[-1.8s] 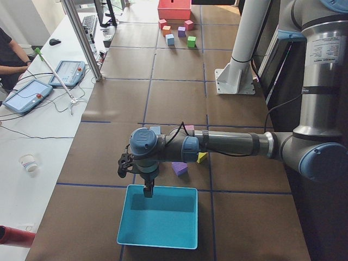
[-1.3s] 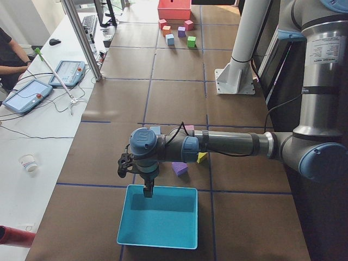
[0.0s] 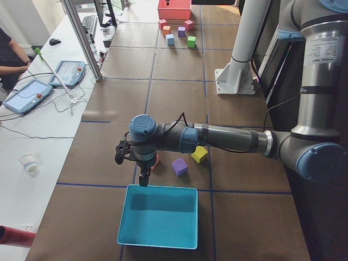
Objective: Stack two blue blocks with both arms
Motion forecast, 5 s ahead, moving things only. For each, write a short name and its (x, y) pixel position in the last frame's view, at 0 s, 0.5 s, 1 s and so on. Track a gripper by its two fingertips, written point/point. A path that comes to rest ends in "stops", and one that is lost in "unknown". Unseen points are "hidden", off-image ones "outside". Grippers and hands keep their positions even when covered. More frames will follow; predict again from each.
light blue block: (170, 40) (170, 40) (170, 40) (170, 40) (170, 40) (168, 39) (165, 41) (167, 54) (169, 67) (169, 73) (169, 76)
robot's left gripper: (147, 184)/(150, 164) (145, 179)/(150, 160) (145, 179)/(150, 160) (145, 179)/(150, 160) (145, 178)/(150, 160) (143, 171)/(149, 154) (142, 154)/(148, 139) (144, 144)/(149, 129) stops
robot's right gripper: (167, 6)/(166, 2) (168, 23)/(167, 19) (169, 33)/(167, 28) (170, 39)/(169, 33) (170, 42)/(169, 37) (168, 40)/(167, 37) (165, 43)/(165, 40) (168, 59)/(169, 55) (168, 71)/(170, 67) (168, 79)/(170, 75) (169, 80)/(170, 75)

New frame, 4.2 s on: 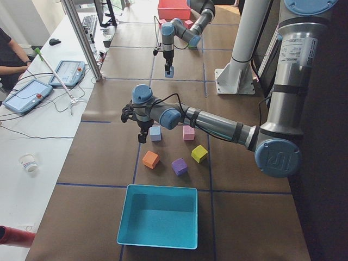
light blue block: (156, 133) (156, 133) (156, 133) (156, 133) (156, 133) (156, 133) (156, 133) (155, 134) (155, 131) (154, 116) (158, 95)
robot's left gripper: (145, 142)/(150, 128) (145, 141)/(150, 127) (145, 141)/(150, 127) (145, 141)/(150, 127) (147, 130)/(152, 117) (151, 132)/(154, 120) (154, 136)/(156, 124) (157, 141)/(159, 130) (157, 139)/(159, 132) (158, 126)/(159, 119) (158, 96)/(159, 90)
robot's right gripper: (168, 75)/(170, 71) (169, 80)/(170, 75) (168, 80)/(170, 74) (167, 74)/(170, 67) (166, 56)/(168, 49) (159, 34)/(160, 28) (154, 21)/(155, 15) (152, 14)/(153, 9) (151, 12)/(152, 7) (152, 9)/(152, 5) (156, 5)/(156, 0)

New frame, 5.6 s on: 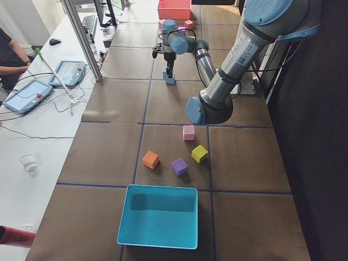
robot's left gripper: (170, 78)/(171, 73) (170, 72)/(171, 68) (169, 73)/(170, 69) (171, 74)/(172, 69) (170, 74)/(171, 69) (169, 76)/(171, 68) (169, 72)/(171, 64) (168, 66)/(169, 57) (154, 86)/(158, 76) (142, 124)/(148, 110) (143, 163)/(147, 146)
robot's right gripper: (162, 1)/outside (162, 1)/outside (162, 1)/outside (162, 1)/outside (162, 1)/outside (162, 1)/outside (162, 1)/outside (163, 1)/outside (167, 4)/(166, 1) stops

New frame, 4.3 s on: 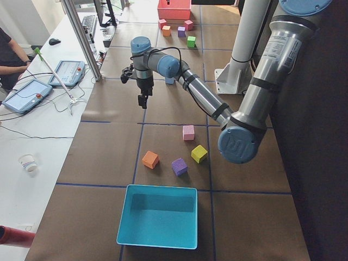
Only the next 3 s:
robot's left gripper: (145, 109)/(150, 97) (142, 153)/(147, 136) (142, 179)/(145, 161) (146, 188)/(148, 169) (150, 194)/(153, 174) stops

